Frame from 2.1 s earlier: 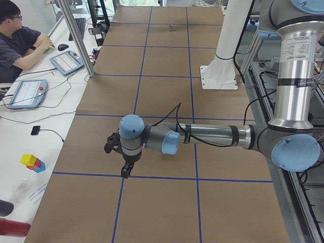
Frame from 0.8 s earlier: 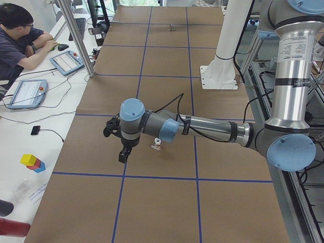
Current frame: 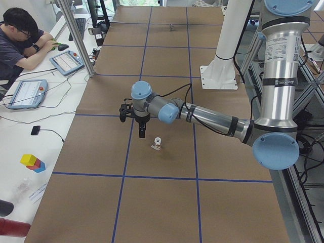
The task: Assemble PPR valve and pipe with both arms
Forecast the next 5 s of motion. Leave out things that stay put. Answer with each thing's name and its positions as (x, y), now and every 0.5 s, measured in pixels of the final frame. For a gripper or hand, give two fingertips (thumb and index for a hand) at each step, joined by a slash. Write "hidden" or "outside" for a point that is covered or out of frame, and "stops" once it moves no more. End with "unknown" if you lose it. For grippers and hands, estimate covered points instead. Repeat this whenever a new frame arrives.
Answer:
white PPR valve: (157, 144) (157, 144) (157, 144) (157, 144) (157, 144) (157, 144) (157, 144) (157, 144) (157, 139) (157, 130) (156, 107)
robot's left gripper: (143, 137)/(143, 123) (150, 138)/(151, 125) (154, 142)/(154, 129) (157, 145)/(157, 132) (158, 147)/(158, 135) (158, 148)/(158, 136) (158, 148)/(158, 138) (158, 148)/(158, 138) (159, 146)/(159, 139) (160, 138)/(160, 132) (155, 109)/(155, 104)

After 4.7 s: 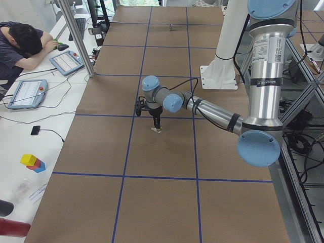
white PPR valve: (157, 126) (155, 94) (153, 66) (150, 67) (149, 68) (150, 70) (151, 71) stops
hand on the left: (54, 43)/(59, 44) (54, 43)/(59, 44) (52, 42)/(57, 43) (31, 33)/(36, 35) (15, 27)/(21, 30) (16, 29)/(22, 31) stops
robot's left gripper: (159, 130)/(159, 124) (155, 94)/(155, 89) (153, 66)/(153, 62) (147, 64)/(147, 61) (150, 69)/(150, 66) (151, 71)/(151, 68) (152, 71)/(152, 68) (152, 72)/(152, 68) (152, 73)/(152, 66) (148, 69)/(149, 61) (143, 79)/(145, 70)
robot's right gripper: (161, 6)/(162, 2) (160, 6)/(161, 2) (159, 6)/(160, 2) (158, 5)/(158, 2) (158, 6)/(159, 2) (158, 6)/(159, 2) (158, 6)/(159, 2) (158, 6)/(159, 2) (158, 6)/(159, 2) (157, 6)/(158, 2) (158, 12)/(158, 8)

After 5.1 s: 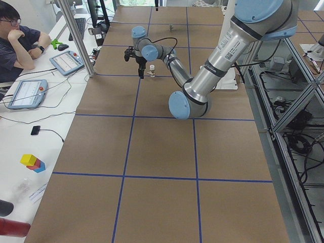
robot's right gripper: (159, 13)/(159, 9) (168, 21)/(167, 16) (170, 25)/(169, 21) (171, 27)/(170, 22) (171, 29)/(170, 24) (171, 30)/(170, 26) (171, 30)/(171, 28) stops

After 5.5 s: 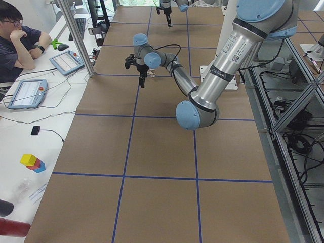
small metal pipe fitting: (170, 25) (161, 27) (152, 29) (146, 34) (147, 47) (149, 57) (151, 60) (151, 62) stops
robot's left gripper: (143, 88)/(146, 78) (143, 89)/(146, 80) (142, 97)/(146, 88) (134, 113)/(141, 103) (133, 118)/(141, 108) stops
robot's right gripper: (170, 28)/(170, 27) (161, 24)/(161, 23) (151, 24)/(151, 23) (145, 37)/(146, 36) (145, 53)/(146, 51) (149, 60)/(149, 58) (151, 63)/(152, 61) (151, 65)/(152, 63) stops

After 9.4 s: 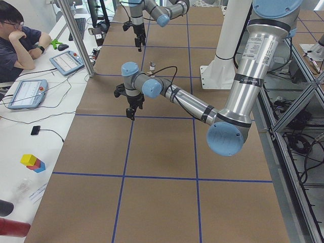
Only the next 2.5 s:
robot's left gripper: (132, 120)/(140, 110) (118, 131)/(127, 119) (119, 164)/(129, 148) (128, 181)/(137, 163) stops
robot's right gripper: (140, 48)/(143, 43) (144, 23)/(144, 18) (153, 8)/(151, 4) (158, 8)/(157, 3) (160, 8)/(160, 4) (160, 8)/(160, 4)

